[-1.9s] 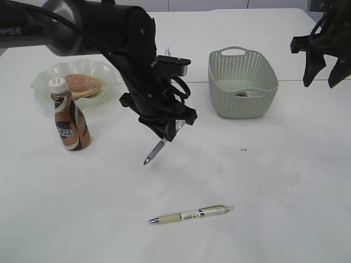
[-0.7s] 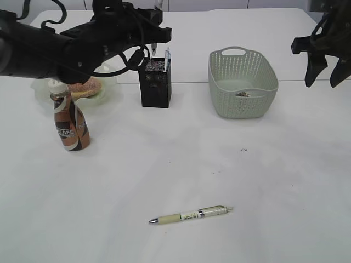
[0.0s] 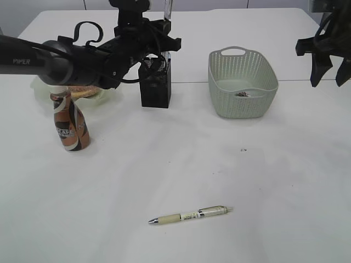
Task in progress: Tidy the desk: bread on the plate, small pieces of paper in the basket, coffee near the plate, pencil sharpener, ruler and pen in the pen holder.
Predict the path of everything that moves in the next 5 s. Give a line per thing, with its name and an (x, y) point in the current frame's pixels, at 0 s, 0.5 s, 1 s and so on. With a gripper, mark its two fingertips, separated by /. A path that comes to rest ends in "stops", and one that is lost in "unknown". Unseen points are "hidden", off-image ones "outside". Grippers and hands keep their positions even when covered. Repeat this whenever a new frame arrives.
grey and white pen: (167, 25) (158, 36) (157, 43) (159, 49) (159, 64) (159, 76) (159, 76) hidden hidden (159, 76) (159, 76)
robot's left gripper: (169, 25)/(171, 26) (160, 37)/(163, 37) (160, 44)/(163, 45) (157, 47)/(168, 49) (150, 39)/(163, 42) (145, 57)/(156, 63) (162, 143)/(169, 152) (197, 187)/(204, 208) (195, 198)/(201, 219) (195, 208)/(201, 229) (198, 208)/(204, 228)

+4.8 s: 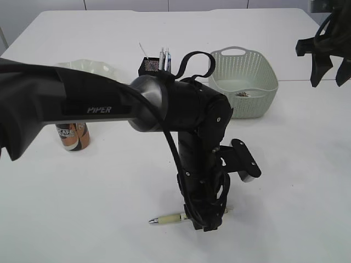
beige pen: (191, 215) (181, 203) (171, 190) (155, 170) (132, 141) (148, 54) (157, 22) (161, 30) (157, 40) (156, 48) (156, 60)
robot's left gripper: (197, 209)/(203, 229) (198, 210)/(203, 226) (189, 216)/(190, 219) (154, 161)/(157, 162) (140, 137)/(143, 139) (155, 46)/(159, 47) (162, 22)/(165, 23) (165, 26)/(168, 26) (161, 40)/(163, 40) (160, 44)/(163, 45) (156, 53)/(168, 55)

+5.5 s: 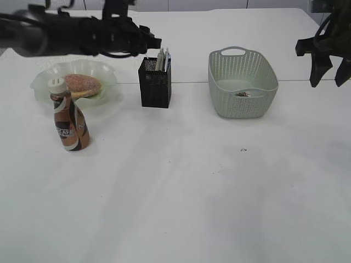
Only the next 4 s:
robot's left gripper: (142, 37)/(155, 39) (88, 2)/(111, 6) outside outside stops
robot's right gripper: (314, 83)/(336, 82) (315, 50)/(344, 50) outside outside stops

